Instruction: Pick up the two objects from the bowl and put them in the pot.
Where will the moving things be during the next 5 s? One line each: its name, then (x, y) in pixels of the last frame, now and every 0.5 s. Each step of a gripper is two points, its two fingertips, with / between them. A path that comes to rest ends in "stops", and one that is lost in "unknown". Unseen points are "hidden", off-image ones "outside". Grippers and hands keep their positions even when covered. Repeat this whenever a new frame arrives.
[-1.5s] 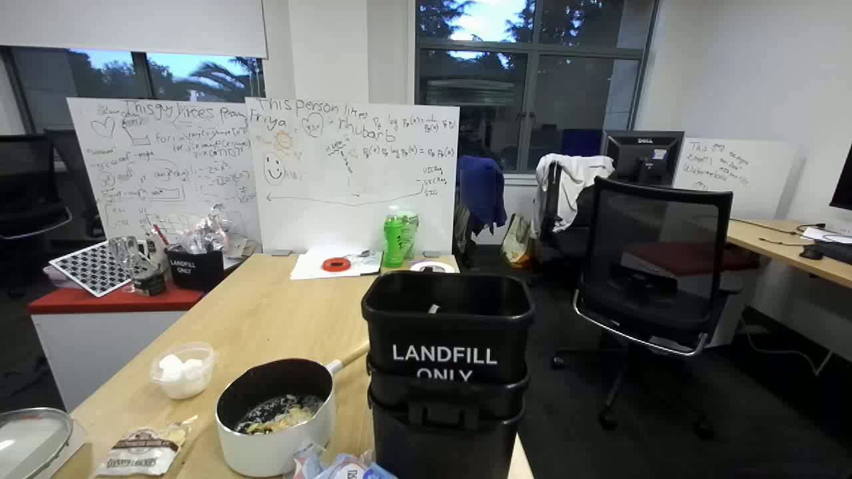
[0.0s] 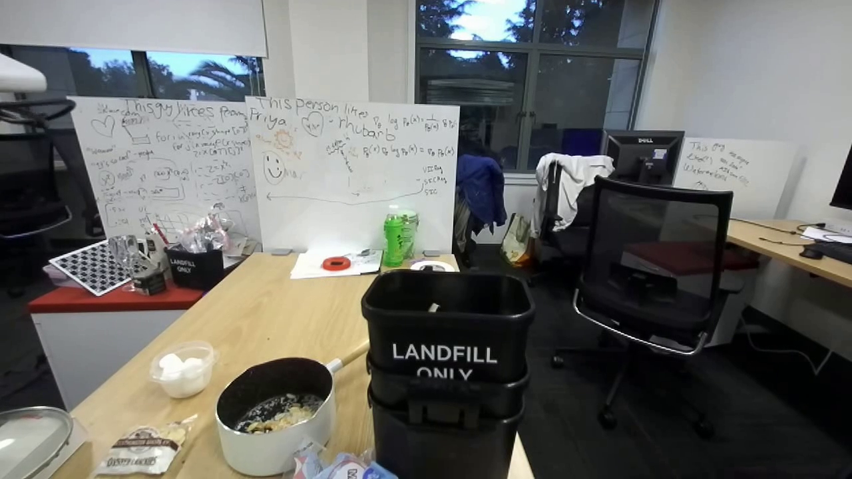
gripper: outside (76, 289)/(82, 262) (77, 286)/(82, 260) (90, 296)/(103, 267) (124, 335)/(148, 301) (138, 356)/(168, 322) (137, 364)/(169, 330) (146, 368)/(176, 339) (155, 360)/(172, 344) (159, 364)/(177, 348) (164, 364)/(182, 348)

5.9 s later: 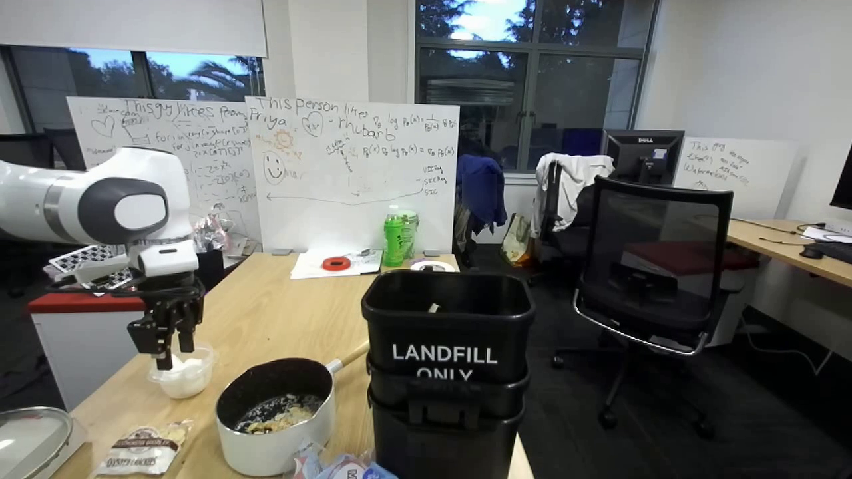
white marshmallow: (172, 366) (172, 366) (170, 369) (170, 369) (169, 370) (169, 369) (175, 360) (194, 336) (219, 312) (225, 321) (229, 336)
white marshmallow: (193, 367) (193, 367) (192, 369) (192, 367) (192, 366) (192, 363) (196, 353) (214, 327) (239, 305) (246, 316) (250, 332)
gripper: (167, 368)/(186, 352) (167, 372)/(187, 356) (166, 375)/(185, 361) (173, 366)/(179, 361) (175, 364)/(176, 363) (177, 360)/(177, 359) (181, 349)/(182, 349) (199, 324)/(199, 324) (225, 295)/(225, 295) (234, 311)/(235, 311) (239, 322)/(240, 321)

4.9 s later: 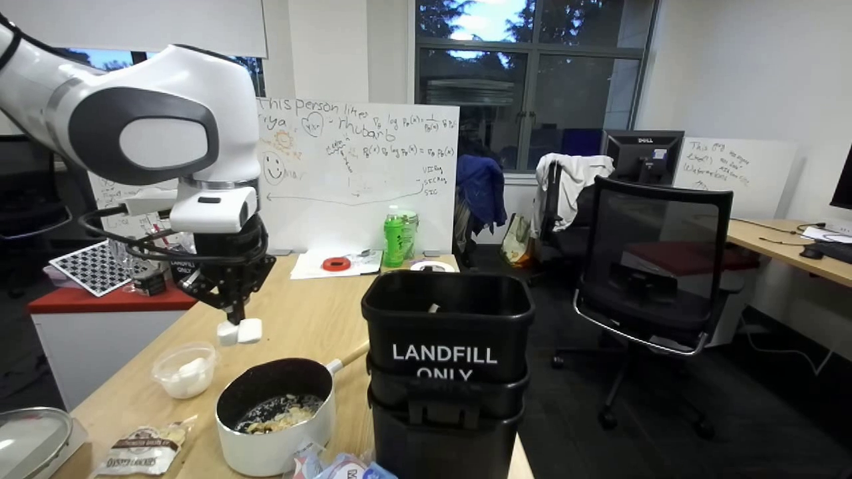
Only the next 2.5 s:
white marshmallow: (228, 334) (236, 349) (244, 378) (250, 387) (255, 396) (261, 404)
white marshmallow: (249, 330) (257, 347) (265, 377) (273, 387) (281, 397) (289, 407)
gripper: (238, 321)/(238, 321) (246, 337)/(247, 336) (254, 366)/(254, 365) (265, 370)/(268, 368) (255, 371)/(286, 355) (229, 356)/(276, 328)

